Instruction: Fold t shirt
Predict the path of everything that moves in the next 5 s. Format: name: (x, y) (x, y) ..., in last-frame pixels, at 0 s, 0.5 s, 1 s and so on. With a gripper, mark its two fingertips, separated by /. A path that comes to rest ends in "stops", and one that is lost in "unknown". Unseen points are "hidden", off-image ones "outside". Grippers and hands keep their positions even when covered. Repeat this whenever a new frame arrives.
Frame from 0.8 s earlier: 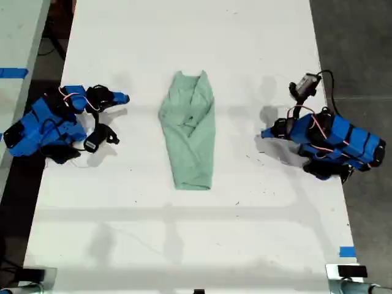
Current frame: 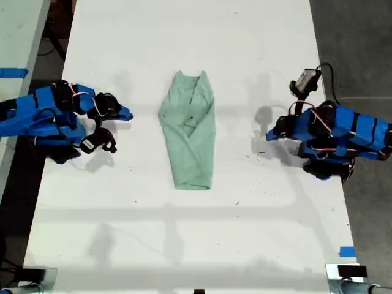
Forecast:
mint green t-shirt: (189, 128) (189, 128) (189, 128) (183, 143) (179, 159) (179, 162) (181, 171) (183, 157) stops
robot's left gripper: (135, 113)/(135, 113) (172, 139)/(174, 139) (182, 170)/(193, 171) (181, 184)/(181, 184) (179, 202)/(179, 202) (181, 204)/(181, 204) (181, 209)/(181, 209) (170, 161)/(170, 161) (156, 96)/(168, 93) (109, 87)/(109, 87) (138, 136)/(138, 136)
robot's right gripper: (270, 138)/(270, 138) (238, 150)/(228, 150) (218, 167)/(202, 170) (214, 185)/(213, 185) (212, 205)/(200, 211) (197, 212)/(189, 216) (205, 212)/(204, 213) (198, 153)/(197, 154) (227, 101)/(205, 102) (274, 121)/(273, 121) (267, 156)/(265, 156)

